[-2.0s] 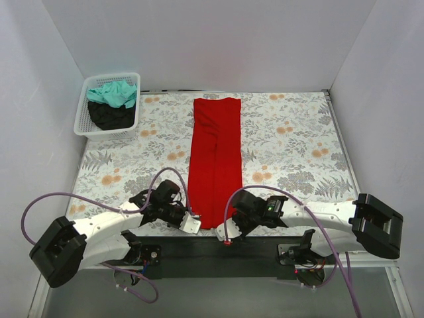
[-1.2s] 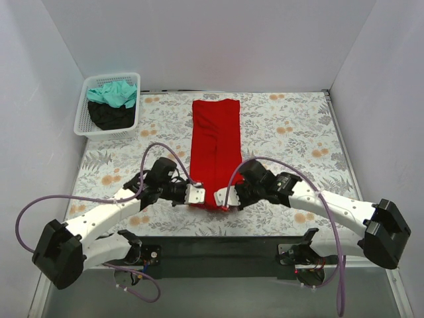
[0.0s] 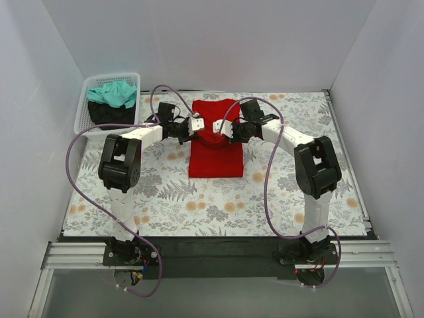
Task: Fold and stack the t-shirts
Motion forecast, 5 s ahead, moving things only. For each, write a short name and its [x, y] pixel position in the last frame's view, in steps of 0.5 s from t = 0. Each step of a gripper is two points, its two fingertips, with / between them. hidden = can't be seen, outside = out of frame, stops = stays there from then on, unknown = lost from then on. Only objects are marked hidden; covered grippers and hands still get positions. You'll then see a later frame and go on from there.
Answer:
red t-shirt: [216, 139] [215, 138] [215, 138] [215, 138] [215, 137] [214, 136] [214, 155] [213, 184] [210, 180] [209, 178] [207, 178]
robot's left gripper: [199, 137]/[199, 138] [196, 130]/[197, 137] [182, 138]/[186, 146] [194, 167]/[195, 175] [195, 171]/[196, 173] [196, 156]/[196, 157] [192, 176]/[192, 178] [187, 179]/[187, 180] [185, 157]/[185, 158] [185, 159]/[186, 160] [183, 154]/[184, 155]
robot's right gripper: [232, 138]/[232, 138] [231, 140]/[231, 131] [239, 137]/[240, 130] [233, 175]/[232, 169] [234, 175]/[234, 173] [237, 148]/[237, 148] [242, 177]/[242, 177] [234, 175]/[234, 175] [227, 152]/[227, 152] [226, 158]/[226, 158] [225, 159]/[225, 159]

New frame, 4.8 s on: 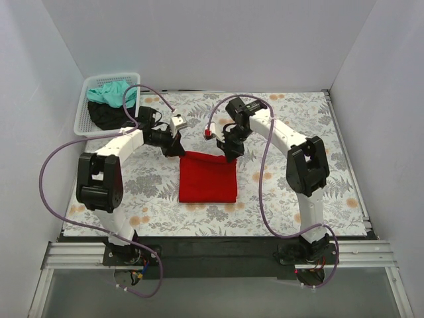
red t-shirt: [208, 178] [205, 178] [205, 177] [206, 177] [206, 176] [207, 176] [202, 176] [165, 177] [130, 177] [116, 174] [108, 174]
robot's left gripper: [185, 153]/[186, 155] [181, 158]/[182, 160] [178, 141]/[185, 146] [193, 194]/[199, 193] [185, 188]/[190, 184] [175, 164]/[192, 169] [202, 170]/[219, 181] [170, 170]/[186, 179] [125, 177]/[139, 190] [110, 174]/[122, 187] [101, 173]/[113, 188]
robot's right gripper: [227, 162]/[227, 162] [224, 160]/[224, 154] [228, 151]/[232, 140] [218, 192]/[222, 189] [227, 184]/[235, 185] [230, 161]/[244, 149] [246, 154]/[262, 144] [255, 149]/[272, 141] stops

